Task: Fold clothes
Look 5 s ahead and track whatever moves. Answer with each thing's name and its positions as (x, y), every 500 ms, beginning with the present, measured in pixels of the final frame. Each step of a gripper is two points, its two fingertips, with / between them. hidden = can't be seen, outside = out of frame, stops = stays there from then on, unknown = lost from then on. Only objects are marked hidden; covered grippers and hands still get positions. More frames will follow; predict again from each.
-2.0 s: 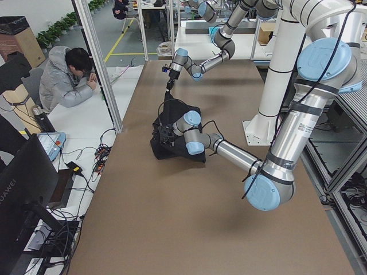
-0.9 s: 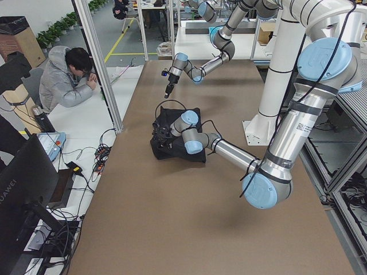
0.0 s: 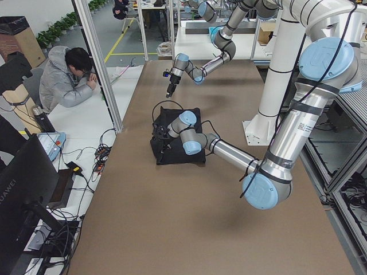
black garment: (178, 136) (178, 136) (178, 136) (179, 136) (181, 136) (185, 134) (193, 131) (200, 129) (203, 130) stops
left gripper: (161, 153)/(167, 148) (161, 152)/(167, 147) (161, 153)/(167, 148) (161, 153)/(167, 148) (160, 153)/(167, 149) (160, 153)/(166, 149) (159, 153)/(166, 150) (158, 153)/(165, 150) (159, 152)/(166, 150) (173, 149)/(180, 146) (189, 151)/(195, 148)
right gripper: (167, 97)/(170, 97) (185, 105)/(188, 104) (192, 107)/(194, 107) (197, 108)/(199, 108) (201, 103)/(203, 103) (208, 99)/(210, 99) (219, 98)/(221, 98) (228, 99)/(230, 98) (232, 102)/(233, 101) (225, 102)/(227, 100) (218, 101)/(219, 99)

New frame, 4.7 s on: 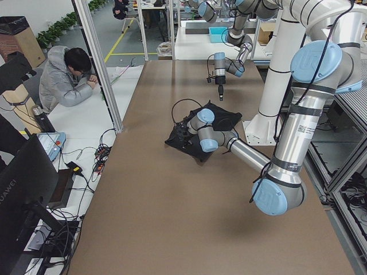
black garment: (204, 131) (204, 131) (204, 131) (204, 131) (203, 131) (203, 131) (203, 131) (199, 131) (194, 131) (189, 131) (187, 131)
left gripper: (182, 148)/(189, 144) (194, 154)/(200, 151) (205, 160)/(211, 158) (205, 161)/(212, 159) (204, 160)/(210, 159) (203, 160)/(207, 158) (202, 159)/(205, 158) (189, 156)/(192, 155) (174, 153)/(176, 152) (159, 150)/(161, 149) (152, 146)/(155, 145)
right gripper: (221, 101)/(222, 99) (216, 101)/(217, 99) (211, 101)/(213, 100) stops

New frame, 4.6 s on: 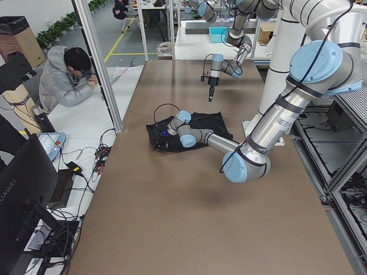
left gripper: (155, 149)/(158, 148) (151, 145)/(155, 144) (147, 141)/(152, 140) (147, 141)/(153, 139) (154, 146)/(160, 144) (159, 149)/(165, 147) (159, 150)/(165, 148) stops
right gripper: (209, 102)/(211, 101) (208, 102)/(210, 101) (208, 103)/(209, 101) (204, 106)/(206, 104) (198, 112)/(200, 109) (192, 117)/(194, 114) (186, 118)/(187, 114) (182, 118)/(184, 115) (181, 118)/(182, 115) (179, 118)/(181, 116) (178, 116)/(179, 115)

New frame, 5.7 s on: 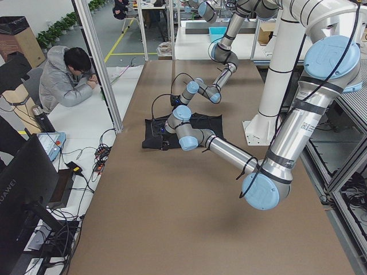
right gripper: (176, 113)/(178, 113) (173, 112)/(175, 110) (170, 111)/(173, 109) (168, 114)/(171, 111) (168, 115)/(170, 112) (169, 115)/(171, 113) (170, 115)/(172, 114) (171, 114)/(173, 113) (172, 112)/(175, 110) (176, 111)/(179, 109) (182, 112)/(185, 109)

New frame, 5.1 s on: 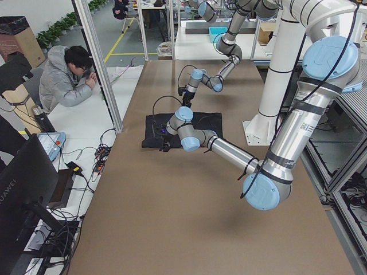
right gripper: (183, 112)/(186, 109) (185, 111)/(187, 109) (188, 111)/(189, 110) (193, 115)/(195, 114) (199, 119)/(201, 117) (202, 116)/(204, 115) (205, 114)/(207, 114) (208, 113)/(210, 113) (212, 117)/(214, 115) (215, 120)/(217, 118) (213, 124)/(215, 121)

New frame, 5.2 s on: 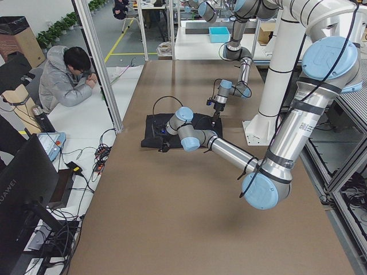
black garment: (183, 131) (183, 131) (183, 131) (183, 131) (183, 131) (183, 131) (183, 131) (183, 131) (185, 130) (190, 129) (197, 127)
left gripper: (158, 151)/(165, 150) (169, 146)/(176, 144) (180, 141)/(187, 138) (200, 144)/(205, 142) (220, 148)/(225, 147) (225, 149)/(229, 148) (224, 148)/(228, 147) (223, 148)/(226, 147) (224, 140)/(227, 140) (227, 132)/(229, 131) (230, 123)/(233, 122)
right gripper: (212, 125)/(214, 123) (213, 122)/(215, 119) (214, 118)/(216, 116) (214, 117)/(217, 115) (215, 117)/(217, 115) (215, 116)/(217, 115) (215, 116)/(217, 115) (214, 116)/(216, 115) (217, 113)/(219, 113) (221, 109)/(223, 109) (226, 104)/(228, 104)

